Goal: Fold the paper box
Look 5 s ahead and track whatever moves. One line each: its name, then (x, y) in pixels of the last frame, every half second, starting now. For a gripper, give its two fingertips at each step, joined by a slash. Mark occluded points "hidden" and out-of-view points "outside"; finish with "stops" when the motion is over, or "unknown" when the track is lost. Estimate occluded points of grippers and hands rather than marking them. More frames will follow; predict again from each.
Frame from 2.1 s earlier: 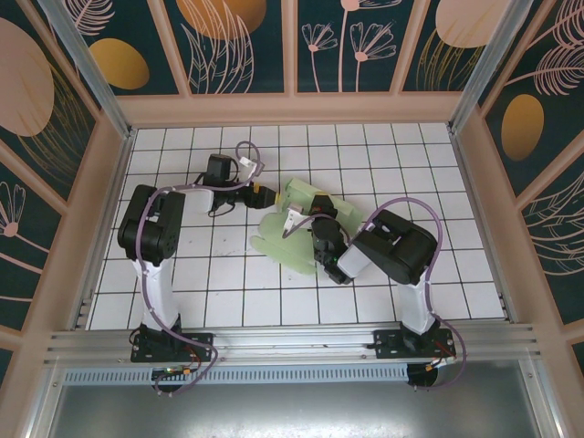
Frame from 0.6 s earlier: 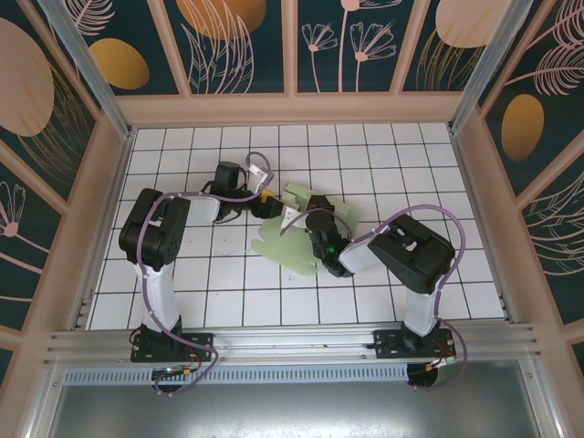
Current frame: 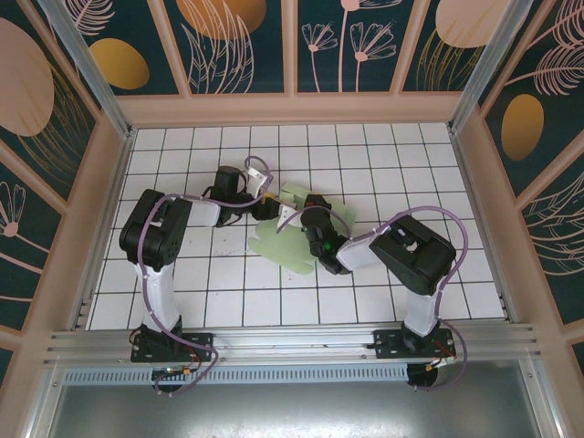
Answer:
light green paper box: (301, 228) (298, 230) (295, 231) (292, 232) (287, 234) (284, 233) (288, 239) (307, 237) (316, 247) stops
robot's left gripper: (275, 200)/(284, 206) (275, 202)/(282, 208) (276, 201)/(281, 206) (276, 201)/(279, 204) (277, 201)/(280, 203) (277, 203)/(278, 203) (281, 206)/(282, 207) (293, 203)/(294, 203) (301, 214)/(302, 215) (302, 215)/(304, 217) (301, 216)/(306, 219)
robot's right gripper: (312, 195)/(312, 195) (308, 196)/(309, 196) (308, 197)/(308, 197) (308, 197)/(309, 196) (295, 209)/(303, 191) (295, 192)/(315, 177) (298, 166)/(317, 164) (305, 180)/(320, 183) (305, 190)/(317, 195) (308, 201)/(317, 205) (307, 203)/(316, 205)

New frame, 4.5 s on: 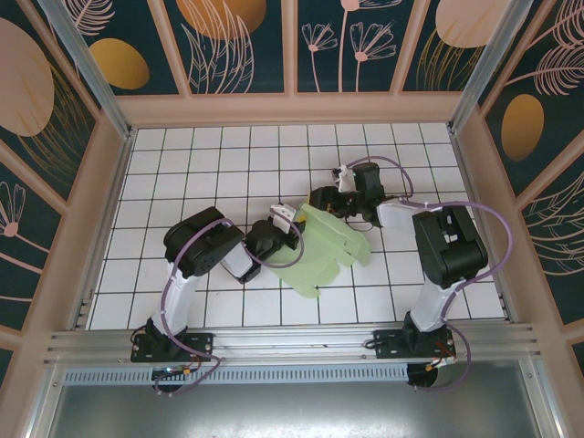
light green paper box: (317, 249) (316, 249) (316, 249) (316, 250) (315, 249) (313, 241) (307, 220) (309, 212) stops
robot's left gripper: (302, 215)/(304, 217) (301, 216)/(305, 219) (296, 218)/(302, 221) (302, 212)/(305, 214) (305, 213)/(305, 213) (302, 210)/(303, 210) (289, 198)/(290, 198) (291, 194)/(291, 193) (293, 189)/(293, 189) stops
robot's right gripper: (308, 201)/(317, 205) (307, 203)/(316, 205) (308, 202)/(318, 203) (305, 204)/(315, 205) (306, 205)/(319, 206) (332, 193)/(345, 195) (381, 189)/(391, 195) (350, 198)/(357, 202) (336, 201)/(341, 205) (336, 195)/(339, 199) (335, 198)/(337, 201)

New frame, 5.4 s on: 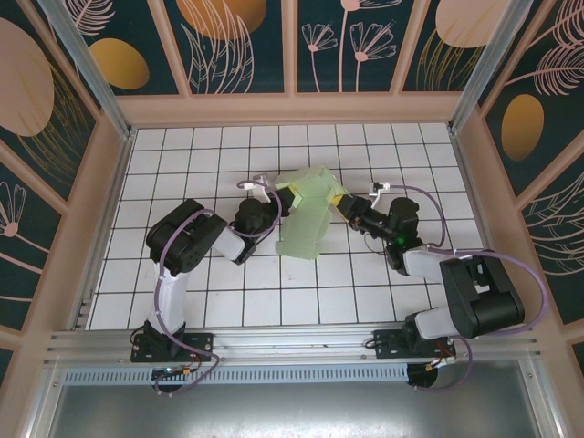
light green paper box: (308, 210) (309, 209) (308, 211) (308, 211) (303, 208) (299, 205) (295, 202) stops
robot's left gripper: (291, 188)/(291, 188) (290, 188)/(291, 188) (290, 189)/(291, 189) (289, 189)/(290, 189) (289, 190)/(289, 189) (284, 192)/(284, 191) (267, 190)/(268, 190) stops
robot's right gripper: (334, 200)/(336, 205) (332, 198)/(335, 204) (332, 202)/(333, 207) (332, 205)/(332, 205) (331, 204)/(331, 204) (345, 192)/(348, 198) (340, 157)/(349, 160) (284, 143)/(296, 143) (282, 158)/(294, 158) (286, 161)/(294, 161) (286, 161)/(292, 161)

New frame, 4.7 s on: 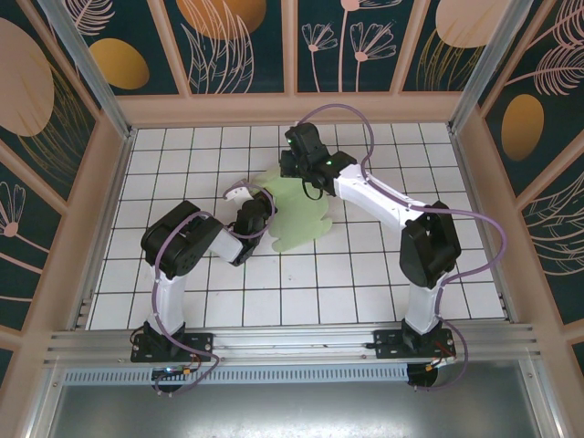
robot's left gripper: (263, 190)/(264, 190) (263, 190)/(264, 190) (262, 189)/(262, 189) (264, 191)/(265, 190) (268, 192)/(269, 191) (269, 191)/(270, 191) (269, 192)/(270, 192) (269, 192)/(270, 192) (270, 192)/(270, 192) (273, 193)/(274, 193) (281, 192)/(281, 192)
robot's right gripper: (288, 161)/(291, 161) (289, 161)/(289, 161) (292, 147)/(305, 147) (305, 166)/(328, 158) (303, 173)/(329, 157) (306, 177)/(329, 160) (309, 173)/(329, 160) (304, 177)/(325, 162) (307, 174)/(328, 160) (341, 150)/(365, 145) (331, 174)/(345, 169)

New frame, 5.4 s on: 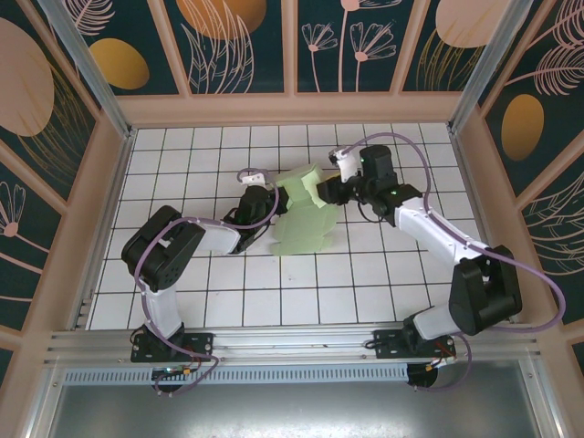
robot's right gripper: (318, 186)/(327, 181) (316, 186)/(321, 183) (319, 188)/(326, 183) (323, 189)/(330, 184) (324, 189)/(331, 185) (325, 187)/(330, 183) (329, 184)/(330, 184) (327, 185)/(331, 182) (326, 185)/(332, 181) (329, 182)/(331, 181) (306, 184)/(330, 171)

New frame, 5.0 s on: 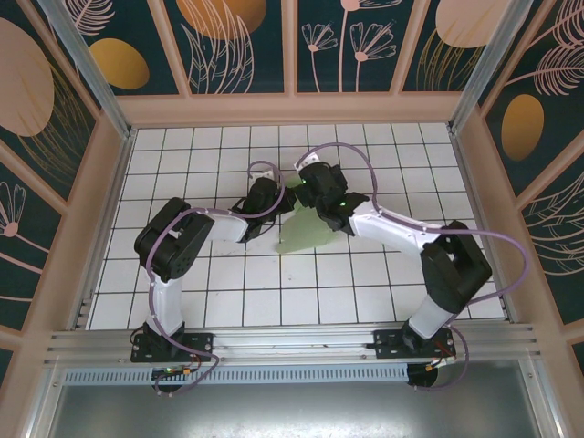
light green paper box: (310, 209) (305, 207) (295, 216) (283, 234) (282, 236) (284, 235) (290, 230) (306, 218) (295, 216) (281, 213) (277, 213)
robot's left gripper: (291, 194)/(292, 194) (287, 190)/(287, 189) (269, 201)/(270, 202) (262, 226)/(264, 227) (259, 200)/(281, 212) (209, 178)/(243, 176) (195, 198)/(227, 190) (210, 196)/(240, 189) (214, 193)/(243, 187) (199, 195)/(229, 186) (198, 205)/(228, 196)
robot's right gripper: (306, 184)/(330, 172) (322, 171)/(349, 164) (336, 171)/(362, 167) (336, 172)/(361, 169) (336, 178)/(361, 174) (310, 204)/(333, 196) (293, 214)/(315, 206) (341, 207)/(363, 209) (339, 223)/(350, 224) (293, 243)/(305, 238) (305, 204)/(319, 195)

